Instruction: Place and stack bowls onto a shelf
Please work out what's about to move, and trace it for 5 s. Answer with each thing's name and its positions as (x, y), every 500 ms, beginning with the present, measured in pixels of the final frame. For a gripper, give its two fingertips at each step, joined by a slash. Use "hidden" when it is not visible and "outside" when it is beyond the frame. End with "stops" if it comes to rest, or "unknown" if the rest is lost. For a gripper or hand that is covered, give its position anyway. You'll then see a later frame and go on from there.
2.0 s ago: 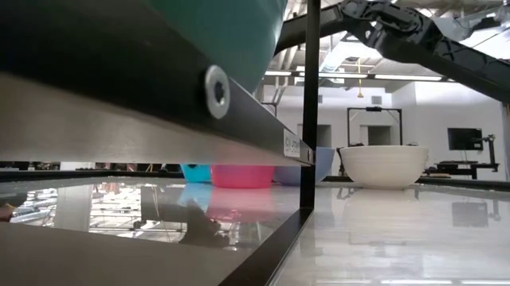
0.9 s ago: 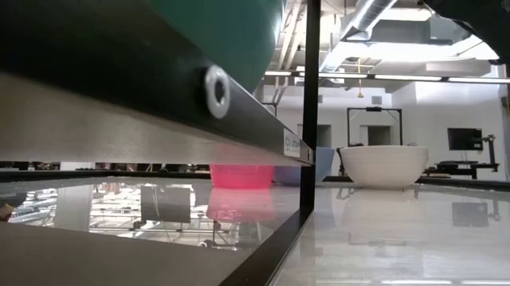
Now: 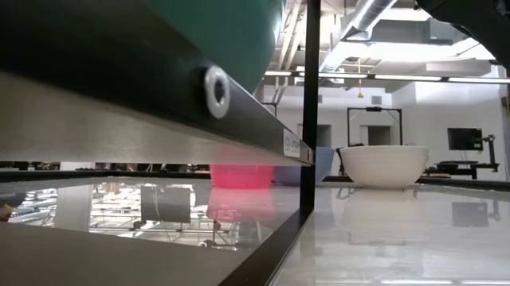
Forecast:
hot pink bowl: (242, 169) (242, 169) (242, 169) (242, 169) (242, 169) (242, 169) (240, 169) (238, 169) (234, 168) (228, 168) (221, 165)

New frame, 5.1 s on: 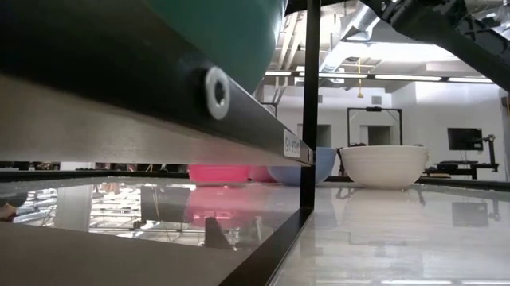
robot gripper: outside outside outside outside outside outside outside (289, 32)/(295, 33) (293, 42)/(301, 43) (291, 42)/(298, 44) (284, 34)/(289, 36)

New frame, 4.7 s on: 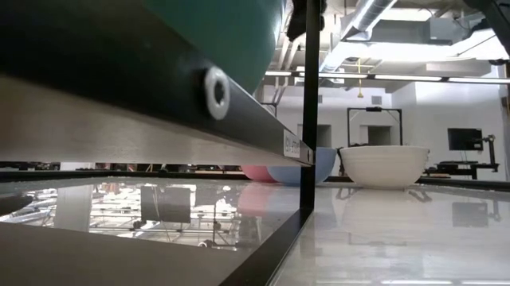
light pink bowl: (266, 166) (266, 166) (266, 166) (266, 166) (266, 166) (266, 166) (266, 166) (258, 166) (251, 165) (247, 165) (253, 162)
robot gripper: (288, 38)/(293, 41) (281, 31)/(286, 33) (280, 29)/(285, 32) (280, 29)/(285, 32) (283, 68)/(291, 70) (285, 106)/(296, 108) (287, 144)/(301, 146) (278, 148)/(292, 150) (270, 152)/(283, 155) (265, 155)/(276, 157) (269, 155)/(275, 157)

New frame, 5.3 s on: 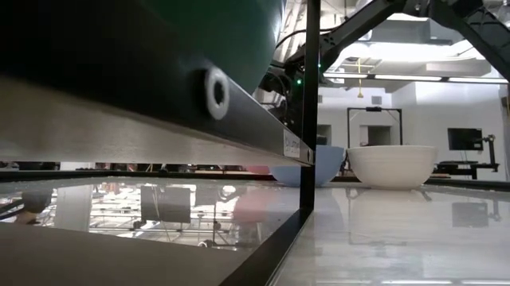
light pink bowl: (262, 158) hidden (273, 69) hidden hidden hidden hidden hidden hidden hidden hidden
robot gripper: (273, 153)/(279, 154) (282, 108)/(288, 111) (290, 67)/(296, 70) outside outside outside outside outside outside outside outside

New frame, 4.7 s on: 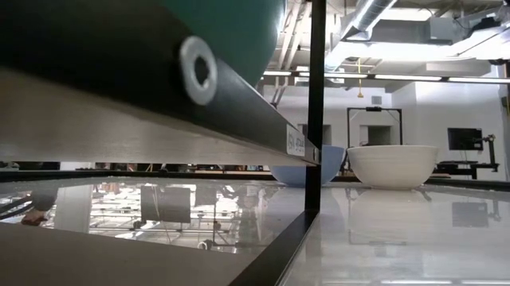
robot gripper: outside outside outside outside outside outside outside outside (258, 117)/(273, 119) (274, 149)/(288, 149) (276, 145)/(290, 146)

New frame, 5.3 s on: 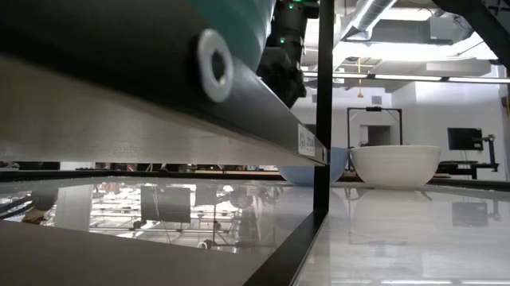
pale blue bowl: (312, 166) (312, 166) (292, 157) (256, 89) hidden hidden hidden hidden hidden hidden hidden
robot gripper: (273, 131)/(289, 133) (284, 160)/(292, 160) (278, 149)/(284, 149) (247, 82)/(253, 83) outside outside outside outside outside outside outside

